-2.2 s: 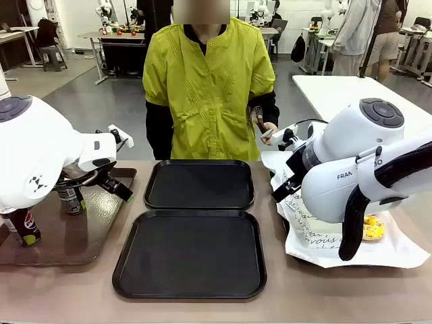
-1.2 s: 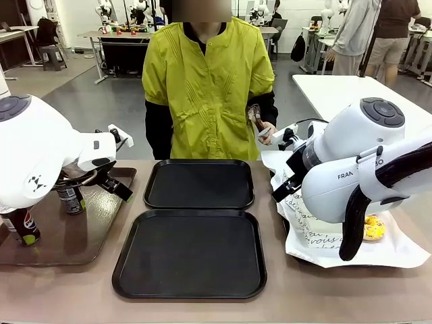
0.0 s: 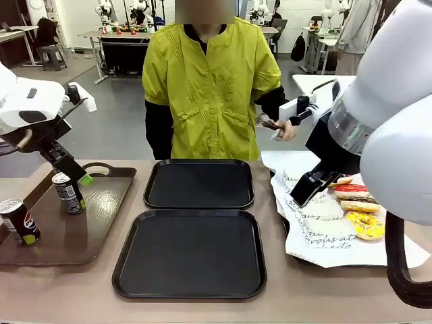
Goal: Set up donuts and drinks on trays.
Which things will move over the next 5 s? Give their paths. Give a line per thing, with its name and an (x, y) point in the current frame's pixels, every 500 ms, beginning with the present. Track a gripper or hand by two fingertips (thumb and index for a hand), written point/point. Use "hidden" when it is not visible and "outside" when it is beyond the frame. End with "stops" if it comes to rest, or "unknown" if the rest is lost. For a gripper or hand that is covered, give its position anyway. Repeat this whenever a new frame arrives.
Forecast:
dark sprinkled donut: (337, 179) (337, 179) (337, 179) (337, 179) (337, 179) (337, 179) (337, 179) (335, 179) (337, 168) (338, 141) (325, 120)
white paper box with script: (301, 180) (301, 180) (301, 180) (301, 180) (301, 180) (301, 180) (301, 180) (301, 180) (300, 180) (300, 181) (293, 175)
metal tongs: (273, 127) (274, 125) (273, 124) (271, 125) (270, 125) (309, 134) (342, 148) (345, 158) (342, 149) (338, 130) (325, 116)
hand on the left: outside outside outside outside outside outside outside outside (188, 152)/(188, 156) (246, 158)/(251, 163) (282, 168)/(287, 174)
hand on the right: (277, 124)/(281, 134) (278, 122)/(283, 132) (277, 122)/(282, 132) (275, 122)/(280, 132) (274, 123)/(279, 133) (304, 129)/(314, 137) (333, 138)/(348, 144) (341, 146)/(355, 151) (338, 141)/(350, 145) (331, 125)/(344, 129) (321, 114)/(331, 120)
robot's left gripper: (87, 183)/(68, 162) (94, 171)/(79, 162) (7, 120)/(32, 143) outside outside outside outside outside (40, 132)/(9, 137) (54, 158)/(17, 152) (55, 157)/(19, 152)
robot's right gripper: (330, 181)/(299, 203) (322, 163)/(291, 170) (371, 124)/(371, 90) (430, 177)/outside outside stops

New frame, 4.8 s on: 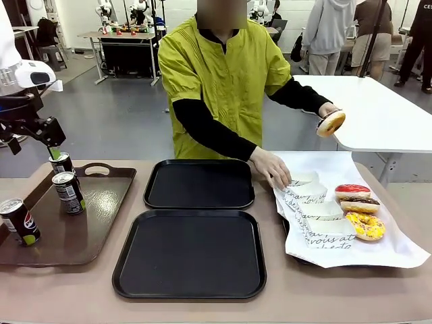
black soda can: (69, 193) (69, 193) (69, 193) (69, 193) (69, 193) (69, 193) (68, 193) (67, 194) (61, 189) (52, 178) (41, 163)
dark sprinkled donut: (331, 124) (316, 114) (228, 124) (218, 134) (228, 172) (227, 184) stops
white paper box with script: (300, 181) (282, 166) (226, 140) (217, 141) (225, 180) (227, 191) stops
metal tongs: (329, 117) (319, 113) (257, 122) (248, 125) (294, 94) (299, 90) (287, 96) (270, 104) (275, 119) (298, 140) (362, 165)
hand on the left: (284, 178)/(291, 183) (278, 154)/(281, 161) (210, 130)/(217, 138) (200, 131)/(207, 140) (211, 168)/(217, 178) (216, 175)/(215, 189) outside outside outside outside (172, 159)/(167, 162)
hand on the right: (321, 115)/(333, 119) (319, 112)/(327, 121) (273, 117)/(274, 127) (265, 117)/(264, 128) (284, 102)/(287, 108) (284, 99)/(288, 105) (272, 104)/(276, 110) (257, 111)/(260, 118) (263, 118)/(266, 128) (287, 129)/(297, 140) (352, 151)/(368, 157)
robot's left gripper: (55, 158)/(19, 153) (62, 165)/(28, 159) (73, 170)/(41, 167) (79, 174)/(47, 174) (80, 180)/(47, 180) (82, 182)/(51, 183) (74, 190)/(66, 190) (70, 190)/(69, 190) (74, 191)/(55, 190) (67, 172)/(47, 169) (56, 158)/(35, 154)

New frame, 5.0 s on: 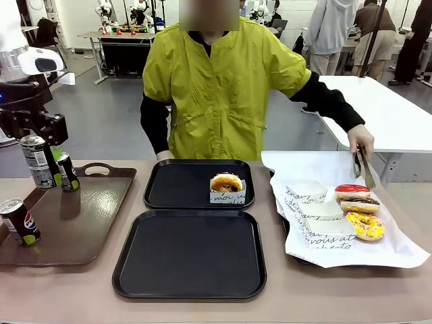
black soda can: (41, 163) (58, 162) (74, 162) (114, 161) (152, 160) (105, 151) (47, 151) (35, 150) (53, 152) (84, 157) (129, 162)
red glazed donut: (352, 192) (350, 182) (347, 171) (345, 134) (319, 112) (242, 115) (207, 126) (198, 134) (204, 144) (218, 156) (228, 165)
white paper box with script: (306, 196) (306, 196) (306, 196) (306, 195) (286, 153) (213, 147) (205, 141) (198, 144) (204, 153) (217, 163) (227, 171)
metal tongs: (362, 165) (357, 160) (352, 156) (341, 128) (322, 114) (262, 119) (241, 123) (242, 115) (258, 110) (281, 109) (296, 109)
hand on the left: (172, 159)/(167, 162) (221, 162)/(220, 166) (270, 166)/(274, 171) (293, 188)/(300, 195) (277, 157)/(279, 166) (196, 137)/(206, 150) (187, 132)/(198, 144) (183, 134)/(190, 144) (190, 143)/(195, 151) (205, 154)/(209, 163) (211, 159)/(209, 167)
hand on the right: (352, 151)/(368, 157) (349, 149)/(364, 154) (346, 146)/(359, 150) (333, 125)/(344, 127) (319, 115)/(324, 122) (276, 119)/(274, 130) (255, 119)/(252, 130) (254, 113)/(252, 126) (263, 110)/(262, 123) (275, 112)/(277, 122) (281, 114)/(285, 122)
robot's left gripper: (56, 158)/(35, 154) (60, 160)/(39, 157) (80, 160)/(61, 155) (129, 159)/(113, 154) (168, 159)/(153, 152) (127, 151)/(111, 143) (51, 147)/(32, 137) (53, 148)/(34, 138) (53, 148)/(33, 137) (61, 151)/(43, 141) (140, 162)/(124, 153)

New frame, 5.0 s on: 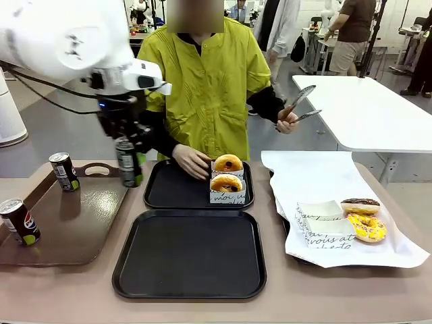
black soda can: (129, 162) (149, 163) (154, 165) (163, 173) (163, 179) stops
chocolate glazed donut: (360, 206) (360, 206) (360, 206) (360, 206) (360, 206) (360, 206) (360, 206) (359, 205) (348, 189) (331, 163) (316, 141)
metal tongs: (296, 109) (277, 119) (268, 119) (281, 127) (331, 151) (375, 167) (389, 174) (387, 176) (366, 167) (334, 151) (307, 138)
hand on the right: (281, 114)/(285, 122) (261, 124)/(266, 132) (254, 123)/(259, 132) (271, 124)/(279, 134) (329, 143)/(343, 150) (375, 151)/(394, 159) (390, 157)/(408, 169) (391, 159)/(405, 172) (367, 153)/(378, 165) (330, 142)/(337, 151) (299, 134)/(303, 139)
robot's left gripper: (140, 162)/(124, 153) (162, 162)/(146, 155) (166, 164)/(151, 157) (173, 171)/(159, 166) (177, 177)/(157, 170) (177, 166)/(153, 158) (150, 147)/(123, 137) (122, 159)/(93, 149) (124, 158)/(94, 148) (106, 138)/(75, 131) (65, 129)/(33, 129)

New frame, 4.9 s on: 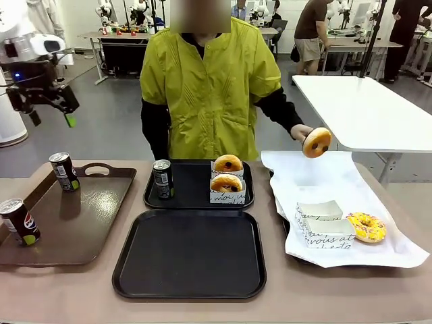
black soda can: (64, 172) (64, 172) (64, 172) (64, 172) (64, 172) (64, 172) (64, 172) (64, 173) (59, 171) (52, 170) (46, 170)
chocolate glazed donut: (317, 142) (315, 133) (317, 122) (317, 117) (317, 116) (316, 116) (306, 114) (272, 109) (225, 113) (196, 119) (194, 121)
white paper box with script: (319, 214) (319, 214) (319, 214) (317, 212) (313, 202) (312, 190) (266, 162) (214, 139) (199, 134) (197, 134) (195, 133)
metal tongs: (308, 138) (304, 136) (305, 130) (305, 127) (305, 126) (305, 126) (298, 126) (274, 121) (245, 119) (232, 118) (241, 113)
hand on the left: outside (214, 130)/(213, 137) (275, 167)/(280, 172) (290, 190)/(295, 197) (296, 195)/(305, 199) (296, 188)/(305, 192) (250, 154)/(257, 163) (199, 128)/(204, 139) (185, 123)/(188, 132) (183, 121)/(186, 129) (181, 121)/(183, 128)
hand on the right: (300, 134)/(304, 140) (295, 132)/(299, 138) (295, 126)/(299, 131) (295, 124)/(299, 130) (295, 123)/(300, 129) (295, 123)/(299, 129) (288, 125)/(295, 132) (273, 125)/(278, 132) (255, 119)/(255, 128) (247, 114)/(244, 125) (250, 115)/(249, 124)
robot's left gripper: (71, 127)/(39, 126) (56, 142)/(25, 142) (57, 142)/(26, 142) (68, 146)/(39, 144) (70, 156)/(41, 155) (71, 165)/(41, 165) (73, 166)/(49, 167) (67, 168)/(59, 168) (71, 168)/(53, 168) (54, 158)/(35, 158) (35, 159)/(15, 157)

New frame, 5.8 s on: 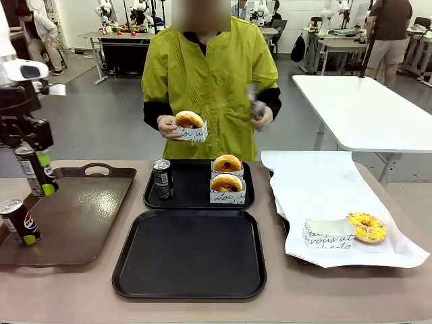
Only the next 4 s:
black soda can: (36, 171) (85, 185) (51, 196) (0, 201) (0, 201) (3, 200) (16, 198) (48, 193) (80, 188)
chocolate glazed donut: (190, 124) (195, 131) (212, 197) (226, 257) stops
white paper box with script: (190, 131) (197, 140) (212, 205) (224, 263) stops
metal tongs: (256, 105) (269, 117) (277, 115) (280, 114) (271, 120) (274, 131) (302, 145) (326, 167) (350, 189)
hand on the left: (176, 120)/(178, 128) (178, 128)/(180, 140) (194, 191)/(191, 215) (205, 215)/(200, 241) (183, 163)/(182, 175) (161, 160)/(155, 165) outside outside (164, 159)/(159, 163)
hand on the right: (256, 115)/(257, 124) (259, 118)/(261, 128) (264, 116)/(268, 124) (264, 115)/(270, 121) (257, 119)/(263, 126) (262, 125)/(270, 132) (286, 132)/(297, 139) (310, 150)/(320, 159) (333, 168)/(343, 179)
robot's left gripper: (42, 164)/(23, 162) (95, 180)/(80, 174) (80, 188)/(68, 180) outside outside outside (21, 189)/(12, 178) (87, 185)/(75, 172) (93, 185)/(80, 172)

